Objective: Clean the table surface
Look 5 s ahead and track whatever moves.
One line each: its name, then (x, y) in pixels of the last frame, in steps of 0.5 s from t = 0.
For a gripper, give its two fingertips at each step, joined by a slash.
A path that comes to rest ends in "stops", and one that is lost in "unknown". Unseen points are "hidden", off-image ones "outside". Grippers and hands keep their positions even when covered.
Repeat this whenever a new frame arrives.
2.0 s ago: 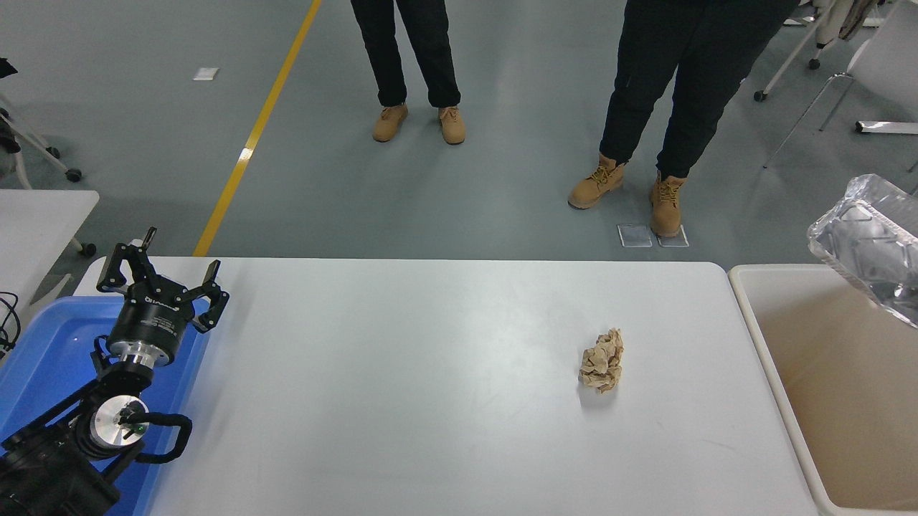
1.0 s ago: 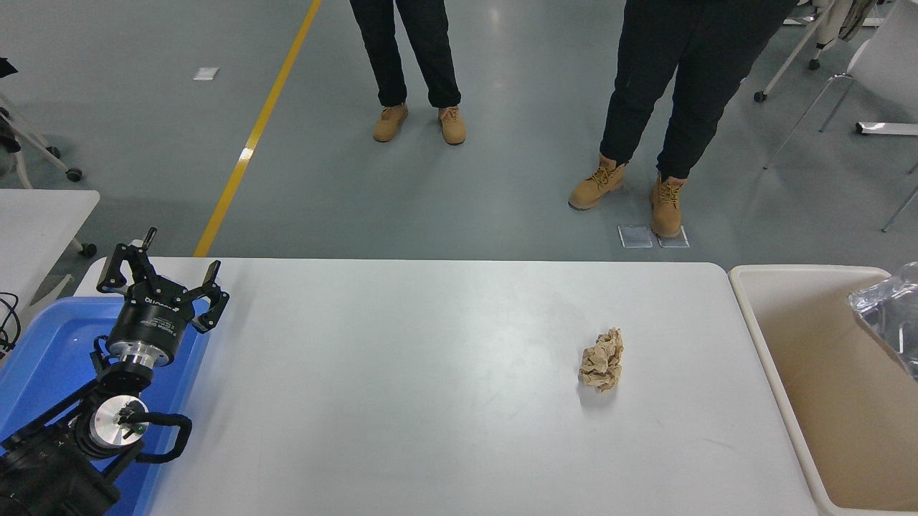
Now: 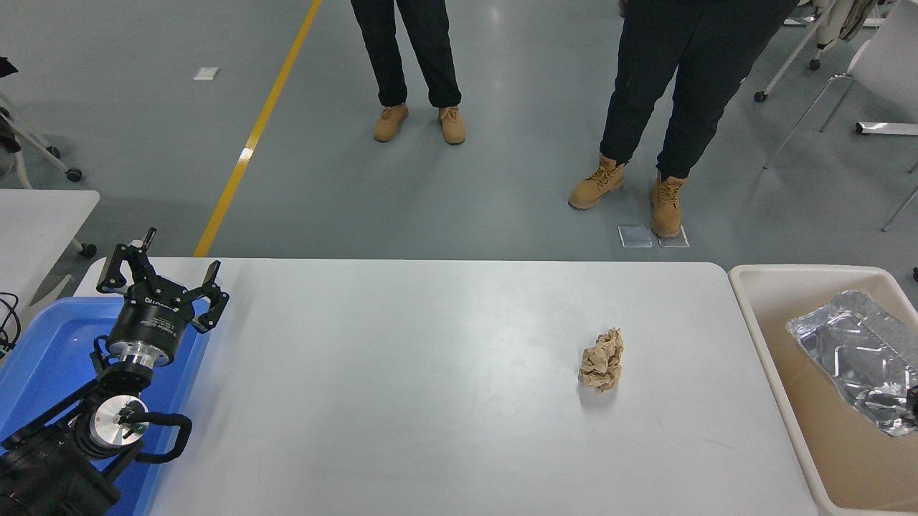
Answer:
aluminum foil tray: (859, 361) (856, 371) (844, 391) hidden hidden hidden hidden hidden hidden hidden hidden
robot's right gripper: (910, 414)/(910, 414) (908, 424)/(908, 424) (904, 403)/outside (911, 394)/outside outside outside outside outside (903, 141)/(834, 187) (823, 208)/(765, 246) (801, 246)/(748, 283)

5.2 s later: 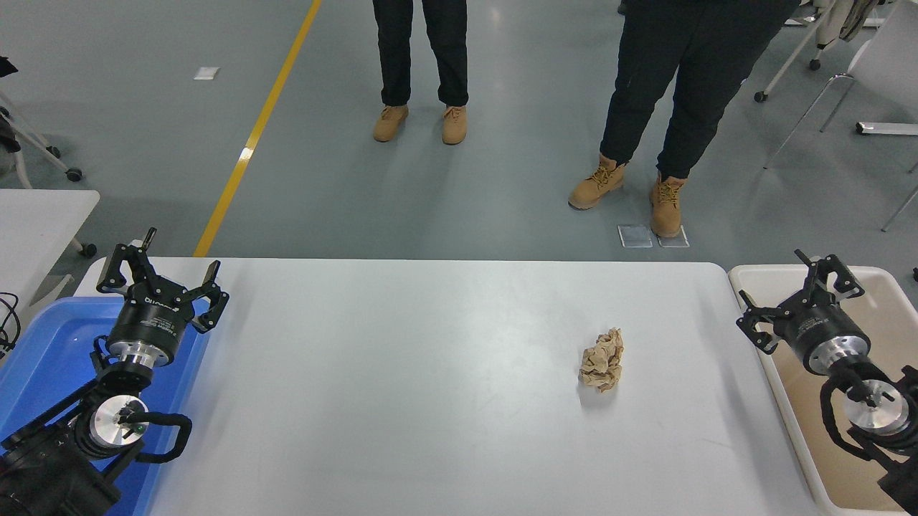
robot's right gripper: (800, 250)/(748, 287) (818, 238)/(764, 276) (852, 176)/(800, 225) (790, 152)/(780, 208) (699, 179)/(731, 215) (629, 269)/(676, 279) (629, 327)/(677, 326) (597, 338)/(644, 330) (572, 355)/(618, 344) (582, 364)/(628, 354) (582, 368)/(629, 359)

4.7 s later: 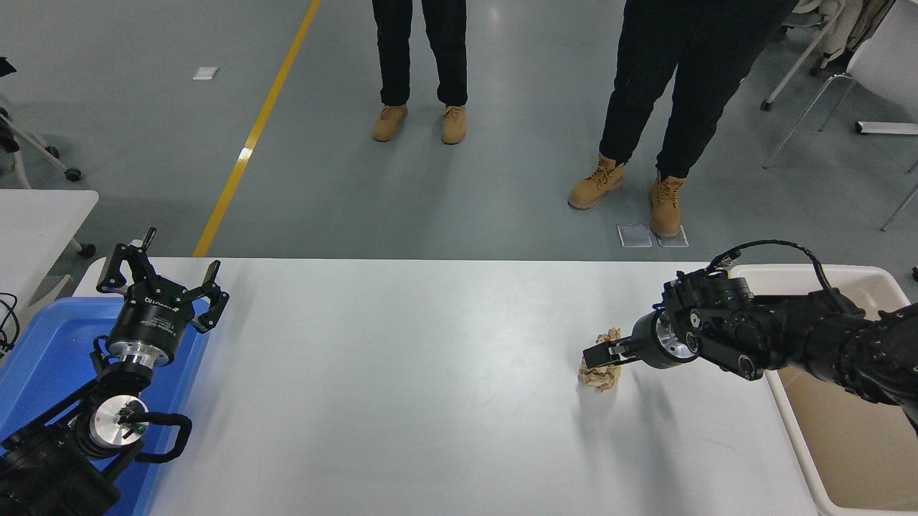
crumpled brown paper: (602, 361) (602, 362) (600, 359) (602, 354) (623, 335) (660, 301) (699, 272) (755, 219) (840, 211) hidden hidden
robot's right gripper: (584, 365)/(630, 355) (579, 368)/(625, 360) (580, 364)/(611, 358) (593, 366)/(593, 366) (609, 348)/(609, 348) (646, 312)/(646, 312) (688, 275)/(688, 275) (747, 218)/(747, 218) (843, 205)/(843, 205) outside outside

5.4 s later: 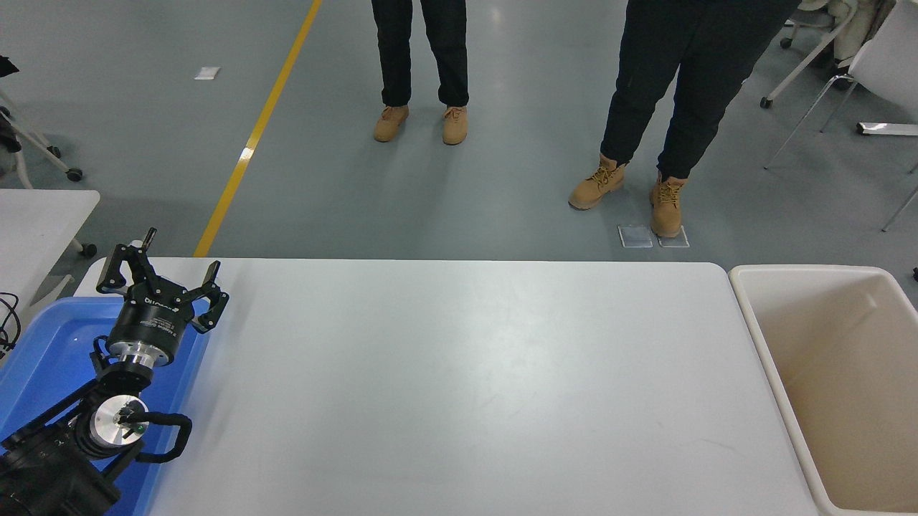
crumpled brown paper: hidden hidden (886, 348) (866, 364) (864, 370) hidden hidden hidden hidden hidden hidden
robot's right gripper: outside outside (893, 348)/(893, 348) (866, 362)/(866, 362) (861, 352)/(876, 383) (864, 348)/(889, 398) (873, 342)/(899, 393) outside outside outside (914, 85)/(838, 132)

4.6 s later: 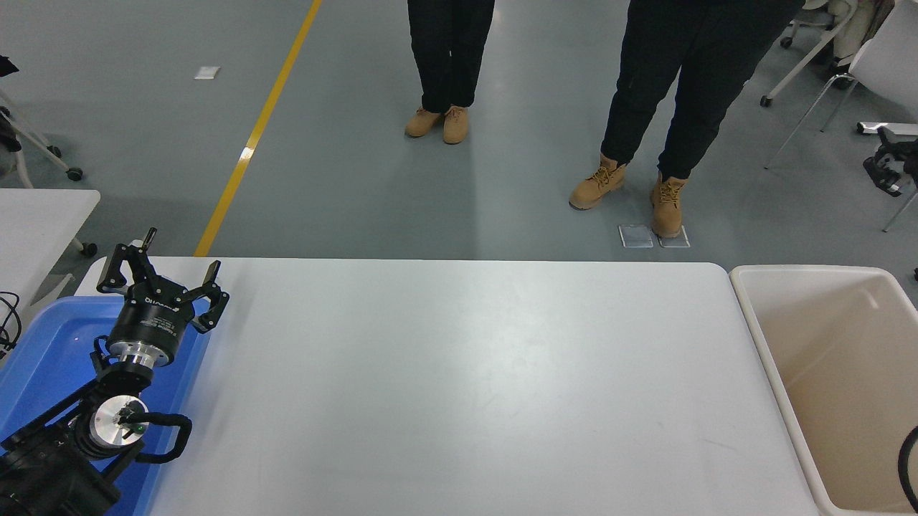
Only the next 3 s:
robot's right gripper: outside/(900, 119) (895, 104)/(822, 147) (834, 174)/(771, 210) (789, 207)/(734, 242) (768, 219)/(714, 249) (757, 221)/(705, 251) (777, 185)/(719, 213)

